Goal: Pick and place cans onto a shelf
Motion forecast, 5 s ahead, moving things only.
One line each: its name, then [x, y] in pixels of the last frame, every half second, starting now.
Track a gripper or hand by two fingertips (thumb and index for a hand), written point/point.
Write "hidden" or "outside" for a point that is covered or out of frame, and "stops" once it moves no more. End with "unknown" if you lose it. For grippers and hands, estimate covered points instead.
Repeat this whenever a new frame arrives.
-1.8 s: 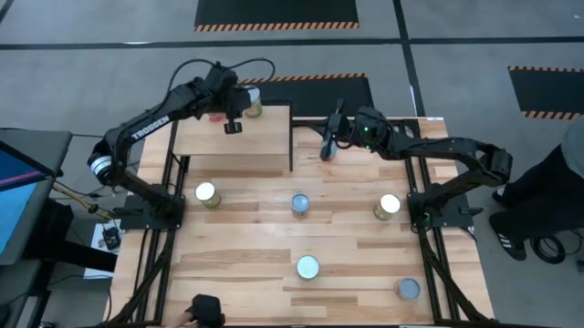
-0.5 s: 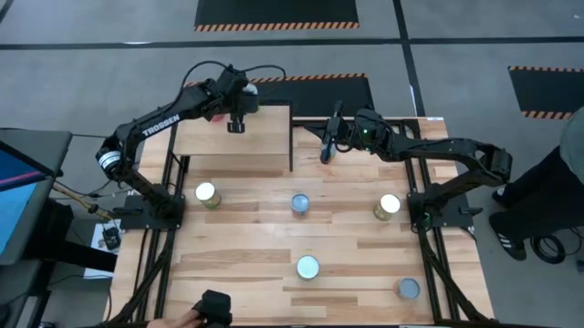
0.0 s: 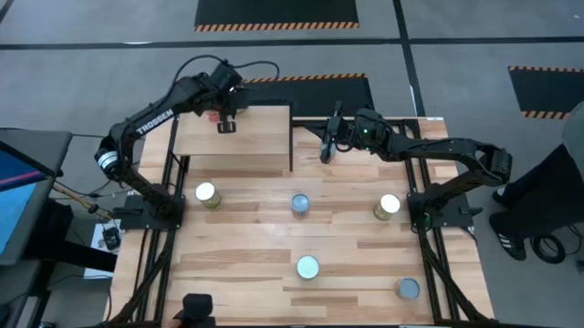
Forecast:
human hand: [182, 325]/[181, 318] outside outside [171, 325]/[170, 319] [171, 326]/[170, 320] outside outside outside outside outside outside
robot's left gripper: [235, 105]/[235, 105] [234, 105]/[234, 105] [230, 107]/[230, 107] [229, 106]/[229, 106] [230, 104]/[230, 107] [247, 105]/[247, 106] [257, 140]/[257, 140] [254, 166]/[255, 167] [250, 161]/[250, 161] [251, 160]/[251, 160] [250, 155]/[250, 156]
robot's right gripper: [305, 126]/[305, 126] [305, 126]/[305, 126] [305, 126]/[305, 126] [305, 126]/[305, 126] [305, 127]/[305, 126] [316, 131]/[316, 131] [318, 152]/[318, 151] [310, 182]/[310, 182] [300, 215]/[299, 207] [298, 212]/[298, 205] [291, 209]/[290, 208]

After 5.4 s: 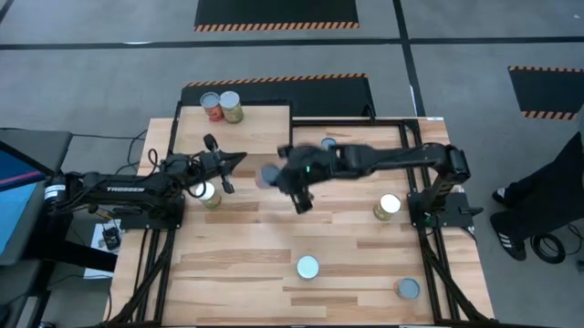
short red and blue can: [268, 177] [266, 144] [264, 134] stops
robot's left gripper: [247, 153]/[247, 153] [242, 152]/[242, 152] [243, 154]/[243, 154] [243, 154]/[243, 154] [249, 161]/[249, 161] [270, 156]/[270, 157] [262, 134]/[262, 141] stops
robot's right gripper: [271, 184]/[271, 183] [267, 134]/[267, 134] [266, 142]/[266, 141] [261, 141]/[259, 133] [276, 126]/[276, 125] [301, 136]/[301, 136] [303, 148]/[303, 148] stops

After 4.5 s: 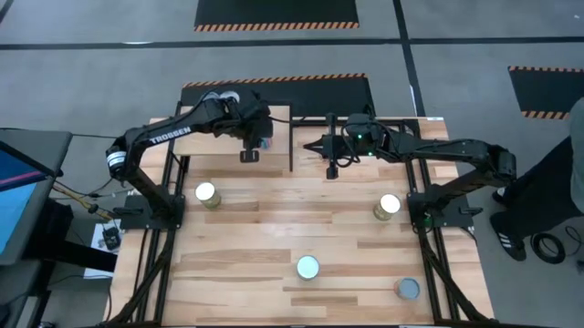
short red and blue can: [263, 138] [262, 136] [262, 135] [258, 125] [254, 112] stops
robot's left gripper: [262, 133]/[262, 140] [261, 136]/[260, 142] [261, 139]/[261, 139] [257, 122]/[257, 122] [252, 112]/[252, 112] [255, 113]/[255, 113] [254, 112]/[254, 113] [253, 112]/[254, 113] [267, 123]/[267, 123] [271, 181]/[271, 181] [287, 239]/[287, 239]
robot's right gripper: [304, 147]/[304, 147] [304, 147]/[304, 147] [304, 148]/[304, 147] [304, 148]/[304, 147] [304, 148]/[304, 147] [303, 149]/[303, 149] [303, 149]/[303, 149] [303, 149]/[303, 149] [302, 163]/[302, 163] [305, 199]/[305, 199] [313, 196]/[313, 196]

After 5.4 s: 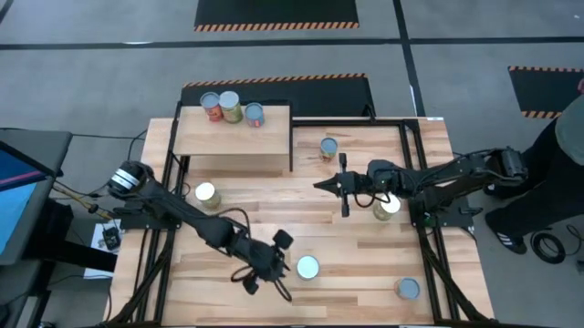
tall green-label can: [308, 268] [308, 268] [309, 267] [294, 251] [285, 191] [276, 130] [274, 113] stops
robot's left gripper: [290, 270]/[287, 275] [304, 271]/[298, 278] [303, 270]/[301, 273] [290, 260]/[290, 260] [262, 178]/[262, 178] [267, 126]/[267, 126] [274, 108]/[274, 108] [272, 109]/[272, 109] [273, 108]/[272, 109] [275, 106]/[274, 109] [276, 113]/[276, 113]
robot's right gripper: [314, 186]/[314, 186] [314, 186]/[314, 186] [314, 188]/[314, 187] [314, 194]/[314, 194] stops

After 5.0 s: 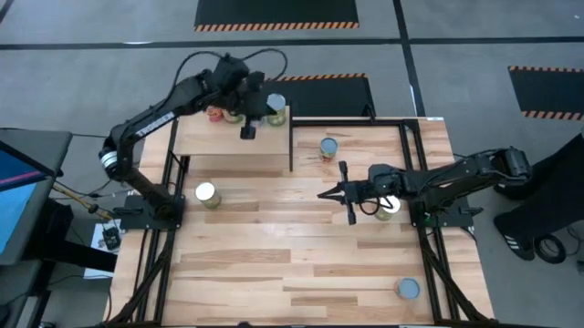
tall green-label can: [387, 207] [387, 207] [387, 207] hidden hidden [334, 185] [301, 152] hidden hidden [277, 131] [277, 133]
robot's left gripper: [276, 113]/[276, 113] [274, 149]/[274, 149] [260, 171]/[260, 171] [260, 171]/[260, 171] [255, 168]/[255, 168] [239, 166]/[239, 166] stops
robot's right gripper: [318, 196]/[318, 196] [329, 189]/[329, 187] [359, 196]/[362, 190] [382, 211]/[390, 202] [382, 208]/[384, 206] [348, 190]/[348, 189] [291, 152]/[291, 151] [281, 138]/[281, 137] [279, 135]/[279, 135] [280, 137]/[280, 135] [279, 130]/[279, 127]

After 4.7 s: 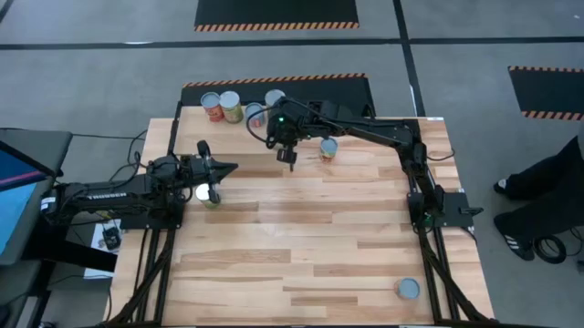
robot's right gripper: [278, 136]/[279, 132] [279, 140]/[279, 139] [278, 148]/[279, 148] [276, 141]/[276, 140] [279, 163]/[279, 163] [303, 189]/[303, 189] [348, 236]/[348, 236] [380, 274]/[382, 272] [397, 293]/[403, 290] [399, 289]/[405, 286] [400, 289]/[408, 285]

